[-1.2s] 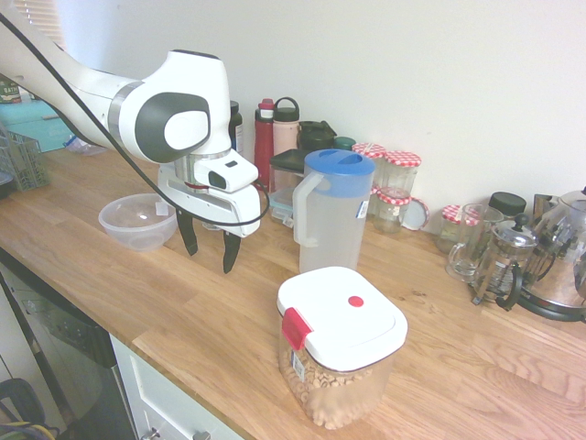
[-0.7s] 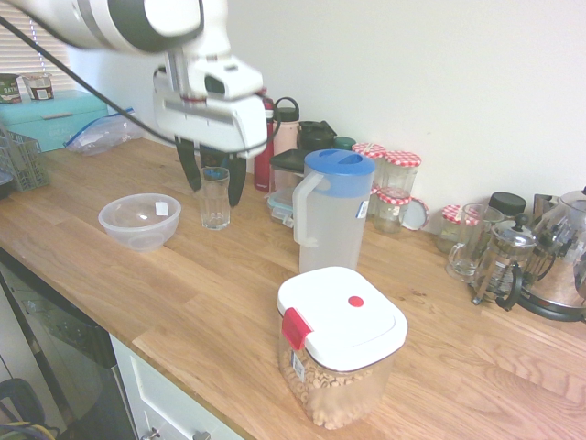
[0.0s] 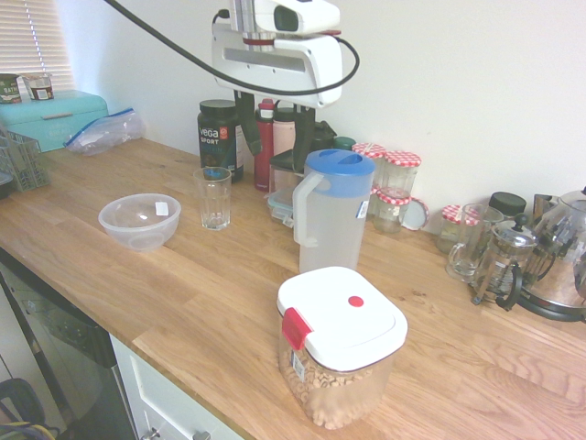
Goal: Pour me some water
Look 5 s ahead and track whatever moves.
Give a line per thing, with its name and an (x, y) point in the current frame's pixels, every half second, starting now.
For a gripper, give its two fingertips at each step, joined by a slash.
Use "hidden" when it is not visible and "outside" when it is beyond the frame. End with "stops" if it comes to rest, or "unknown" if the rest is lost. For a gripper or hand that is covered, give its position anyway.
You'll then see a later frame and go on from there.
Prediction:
translucent pitcher with blue lid: (333, 214) (333, 214) (333, 214) (333, 214) (332, 213) (326, 196) (289, 158) (242, 139) (217, 153) (216, 181) (228, 189)
gripper: (298, 163)/(259, 149) (321, 192)/(283, 178) (332, 211)/(295, 196) (327, 208)/(303, 199) (318, 201)/(310, 199) (316, 197)/(313, 195) (283, 132)/(279, 132) (236, 114)/(232, 114) (223, 122)/(219, 123) (221, 143)/(217, 145) (234, 150)/(231, 151)

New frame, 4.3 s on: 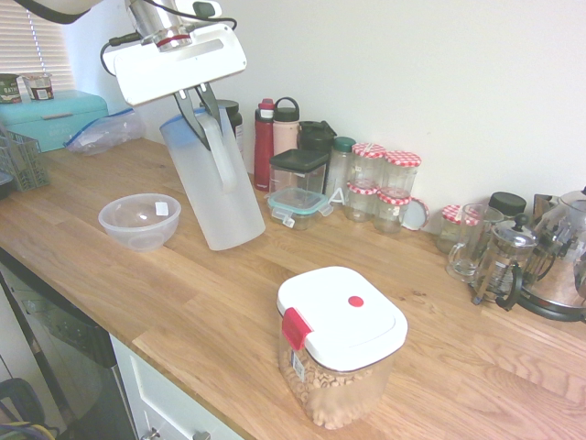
translucent pitcher with blue lid: (212, 179) (224, 186) (235, 193) (240, 191) (244, 189) (251, 185) (274, 180) (298, 178) (315, 184) (317, 212) (318, 215)
gripper: (219, 140)/(215, 142) (230, 146)/(226, 148) (237, 152)/(234, 153) (243, 150)/(240, 152) (238, 146)/(235, 147) (251, 135)/(248, 137) (293, 102)/(289, 103) (332, 127)/(327, 128) (321, 181)/(317, 181) (327, 199)/(323, 200) (325, 203)/(321, 203)

